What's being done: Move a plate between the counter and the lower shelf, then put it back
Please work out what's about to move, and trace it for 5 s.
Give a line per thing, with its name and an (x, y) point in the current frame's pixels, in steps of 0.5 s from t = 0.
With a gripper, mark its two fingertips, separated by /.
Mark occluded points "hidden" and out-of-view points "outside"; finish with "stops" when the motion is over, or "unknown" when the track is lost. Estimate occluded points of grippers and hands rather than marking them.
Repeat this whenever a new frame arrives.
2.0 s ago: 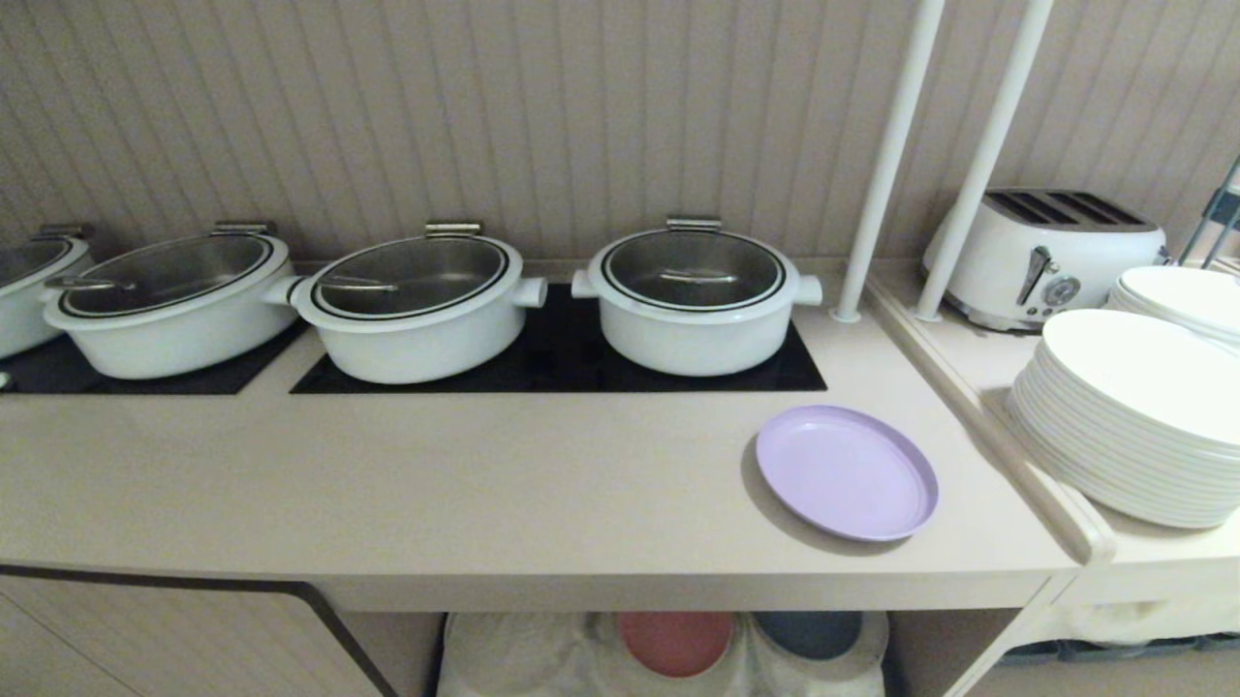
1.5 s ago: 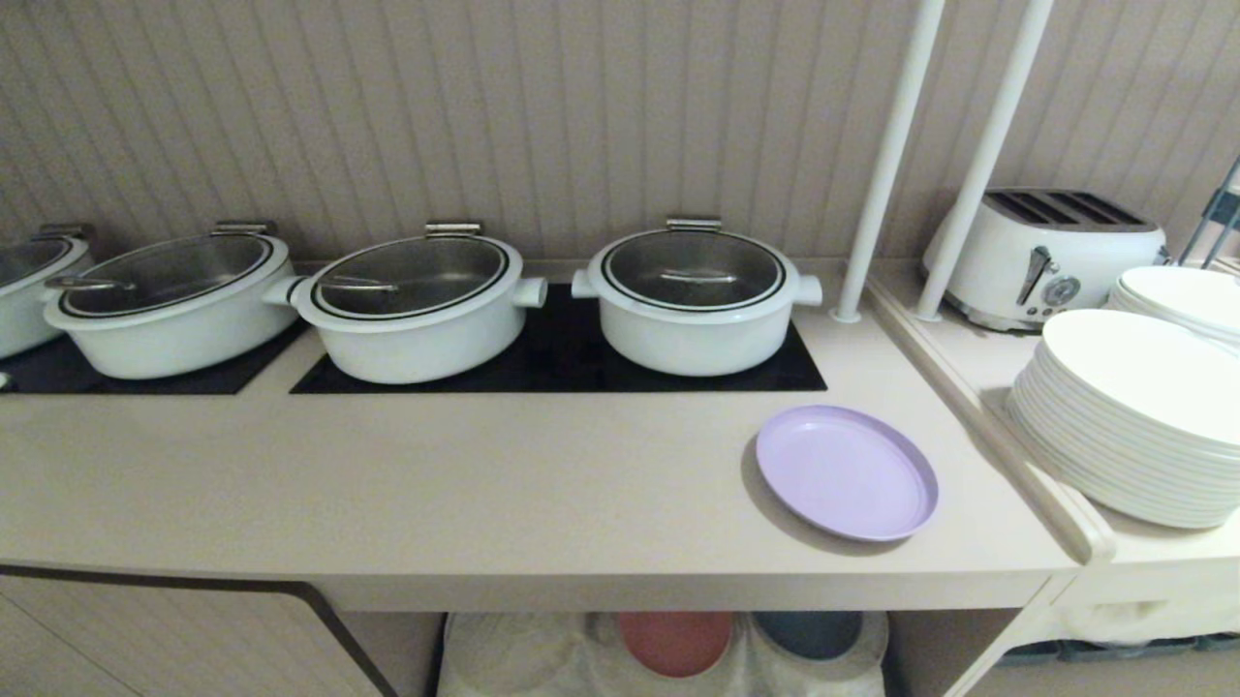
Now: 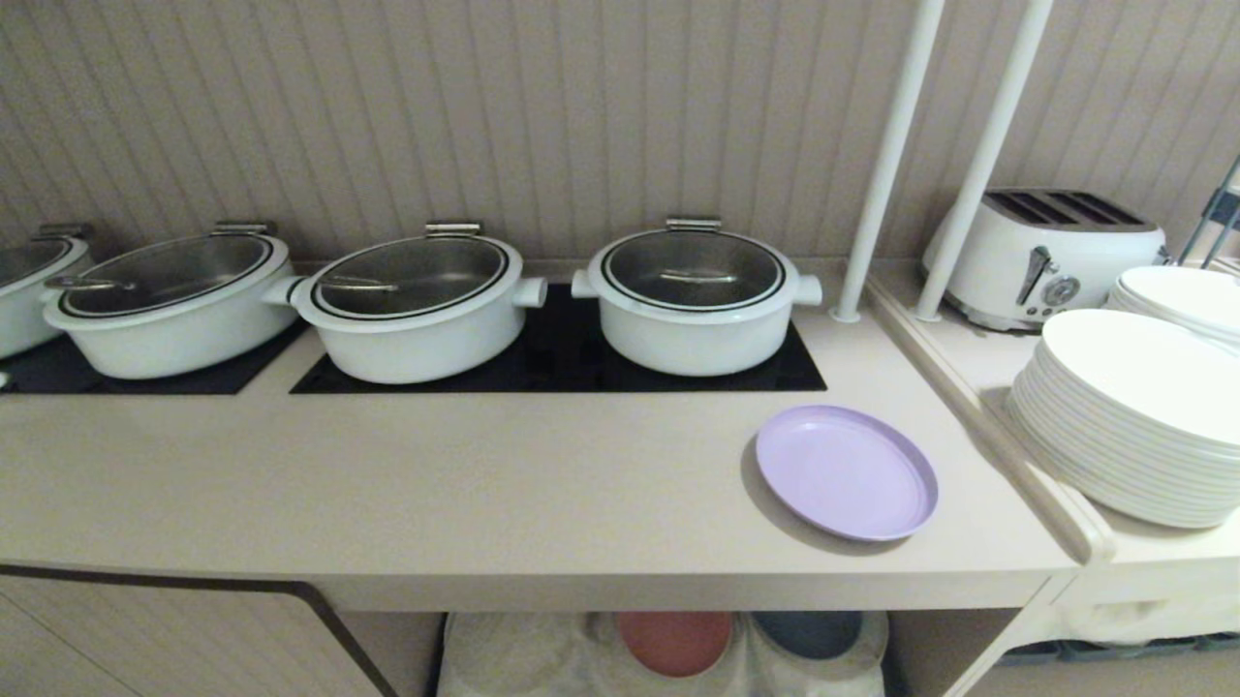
robot's right gripper: outside (1160, 443)/(1163, 442) (1065, 488)/(1068, 487) (1001, 460)/(1003, 459) (963, 437)/(966, 436) (939, 441)/(979, 429) (919, 455)/(978, 437) (906, 468)/(971, 450) (870, 455)/(941, 447) (854, 453)/(923, 445) (862, 459)/(934, 448)

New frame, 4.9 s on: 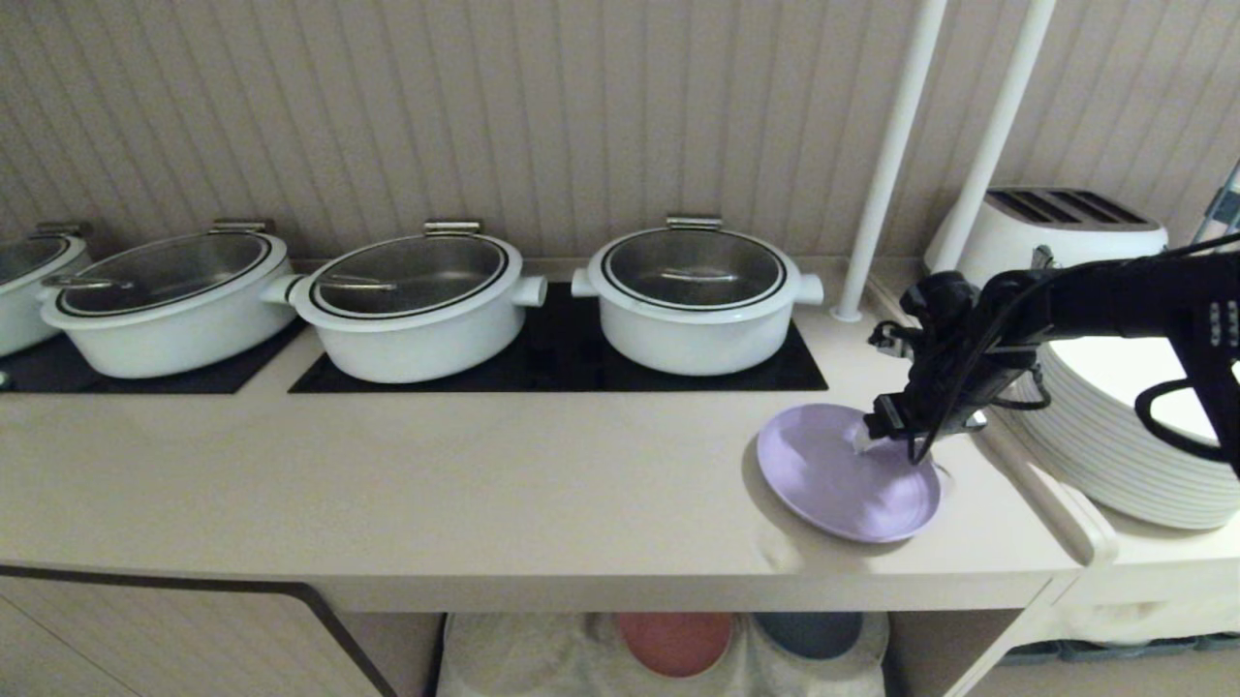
purple plate: (849, 472) (842, 459) (836, 445) (830, 443) (834, 452) (842, 462) (853, 468) (873, 502) (910, 569) (933, 622) (949, 668)
robot's right gripper: (862, 458)/(934, 448) (865, 460)/(932, 450) (888, 450)/(907, 449) (900, 437)/(905, 437) (913, 438)/(917, 438) (930, 452)/(935, 454) (946, 461)/(952, 463) (974, 497)/(980, 499) (1024, 558)/(1030, 559) (1067, 636)/(1073, 637) (1089, 671)/(1095, 672)

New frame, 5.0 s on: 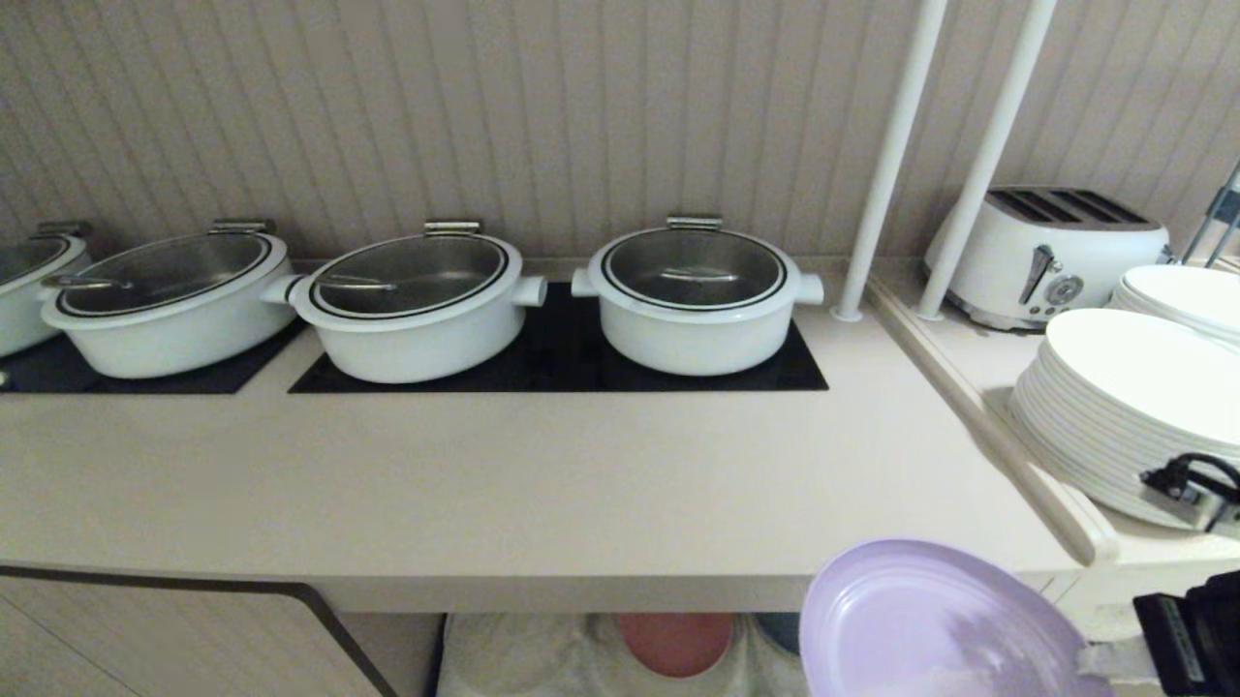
purple plate: (949, 668) (965, 693) stops
robot's right gripper: (1089, 671)/(1095, 672) outside outside outside outside outside outside outside stops

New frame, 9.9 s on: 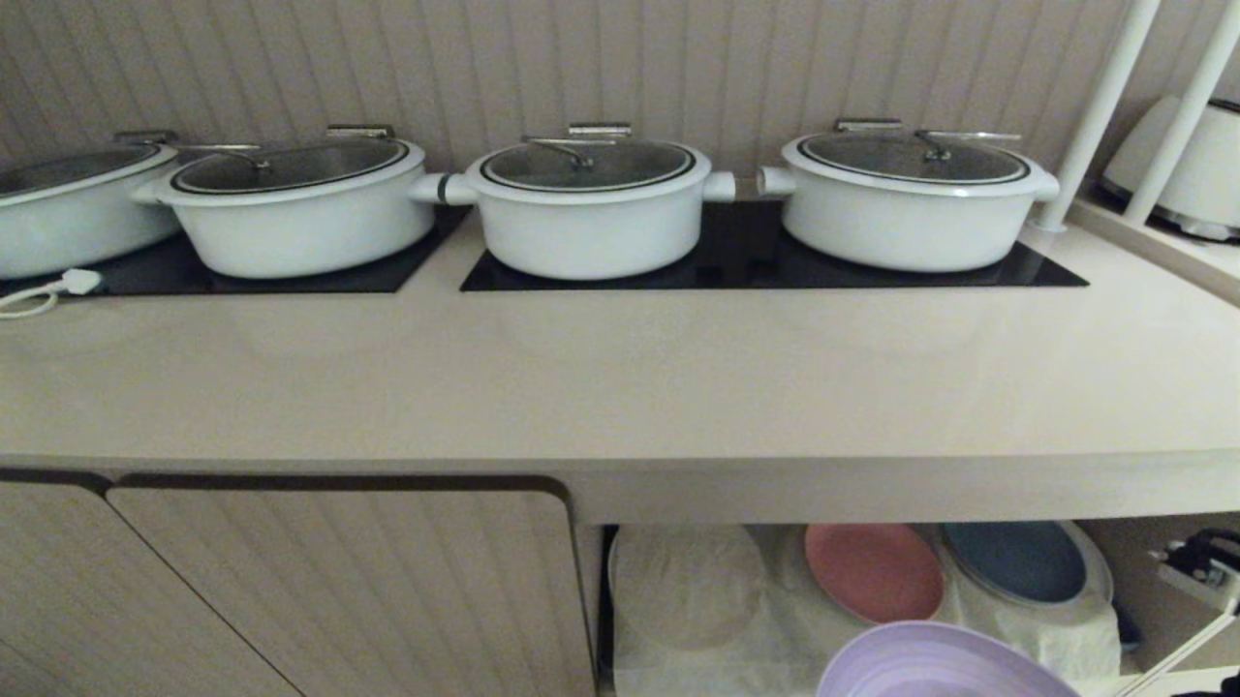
purple plate: (957, 695) (957, 695) (957, 695) (956, 695) (956, 695) (952, 695) (919, 694) (855, 644) (787, 587) (766, 536) (740, 518)
robot's right gripper: outside outside outside outside outside outside outside (965, 643)/(970, 643) (884, 580)/(888, 581) (859, 538)/(864, 540) (823, 527)/(828, 529)

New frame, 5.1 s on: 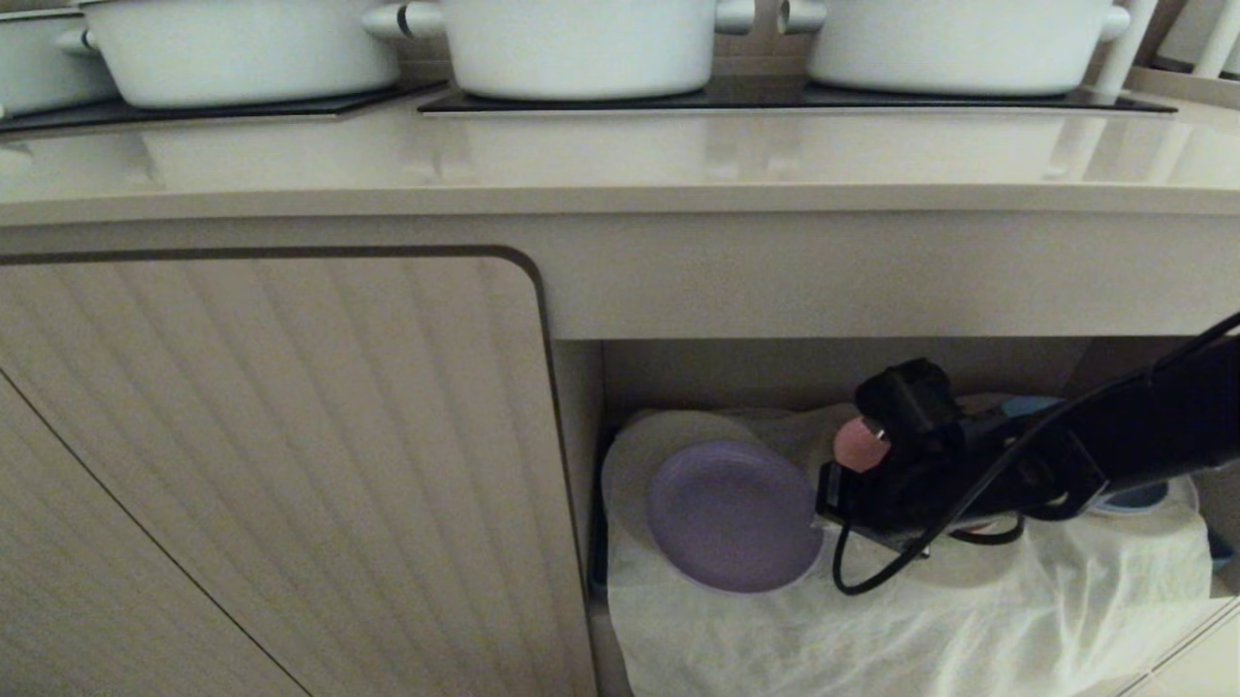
purple plate: (736, 515) (731, 484) (721, 483) (710, 484) (702, 485) (695, 486) stops
robot's right gripper: (821, 527)/(826, 529) (810, 510)/(814, 512) (801, 499)/(805, 502) (787, 507)/(791, 509) (773, 505)/(777, 507) (770, 506)/(774, 508) (766, 504)/(770, 506) (748, 494)/(791, 518) (749, 499)/(813, 533) (761, 526)/(838, 562) (773, 559)/(860, 596)

